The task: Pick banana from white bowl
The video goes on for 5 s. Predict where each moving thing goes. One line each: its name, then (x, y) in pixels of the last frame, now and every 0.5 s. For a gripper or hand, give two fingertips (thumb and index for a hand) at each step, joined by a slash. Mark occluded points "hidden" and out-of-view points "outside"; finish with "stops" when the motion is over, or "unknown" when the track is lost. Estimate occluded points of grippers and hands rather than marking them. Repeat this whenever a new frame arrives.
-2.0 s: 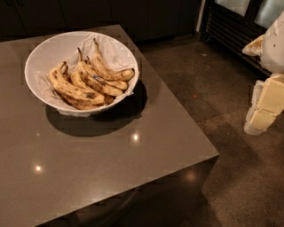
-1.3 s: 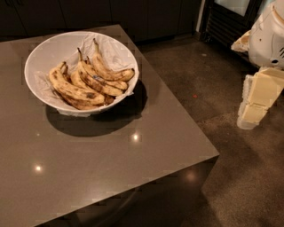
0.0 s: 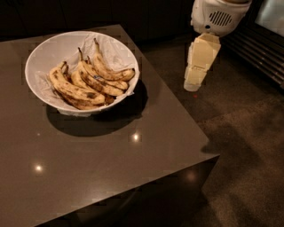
robot gripper: (191, 89)/(192, 24) (182, 84)/(184, 19) (158, 74)/(163, 12) (145, 73)/(148, 12) (136, 70)/(140, 13) (123, 66)/(130, 15) (114, 66)/(122, 19) (105, 71)/(113, 27) (98, 77)/(107, 35) (95, 77)/(104, 39) (91, 77)/(101, 42)
passerby's hand: outside outside outside outside outside (84, 24)/(81, 28) (146, 29)/(142, 32) outside outside outside outside

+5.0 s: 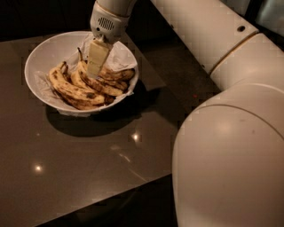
spotted ripe banana: (96, 81) (96, 81) (96, 81) (96, 81) (96, 81) (96, 81) (96, 81) (97, 80) (98, 79) (99, 78) (103, 73)
robot gripper: (91, 77)/(101, 42) (90, 80)/(100, 51) (90, 79)/(100, 57) (91, 79)/(100, 63) (91, 82)/(99, 68) (91, 84)/(99, 72) (91, 86)/(99, 75) (92, 85)/(98, 77) (94, 84)/(100, 75) (95, 82)/(101, 74) (100, 78)/(106, 70)

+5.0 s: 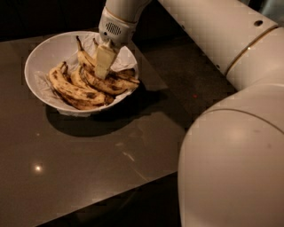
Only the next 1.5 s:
spotted ripe banana: (103, 73) (110, 68) (120, 75) (127, 82)
robot gripper: (100, 78)/(106, 70) (107, 74)/(112, 65) (117, 80)/(123, 71) (124, 88)/(130, 78)

